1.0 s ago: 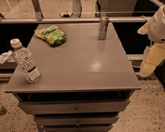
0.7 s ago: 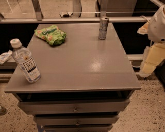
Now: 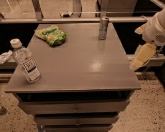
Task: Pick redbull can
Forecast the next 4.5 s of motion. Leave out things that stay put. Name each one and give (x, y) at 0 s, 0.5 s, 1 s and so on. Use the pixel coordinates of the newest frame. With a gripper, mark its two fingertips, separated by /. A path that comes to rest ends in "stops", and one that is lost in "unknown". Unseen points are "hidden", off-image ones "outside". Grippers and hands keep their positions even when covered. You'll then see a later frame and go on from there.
robot gripper: (132, 68)/(135, 31) (121, 56)/(130, 28) (112, 51)/(125, 26) (106, 48)/(119, 24) (100, 44)/(114, 23) (94, 38)/(109, 20) (91, 34)/(106, 19) (95, 31)/(103, 21) (98, 28)/(100, 24) (98, 25)/(101, 21)

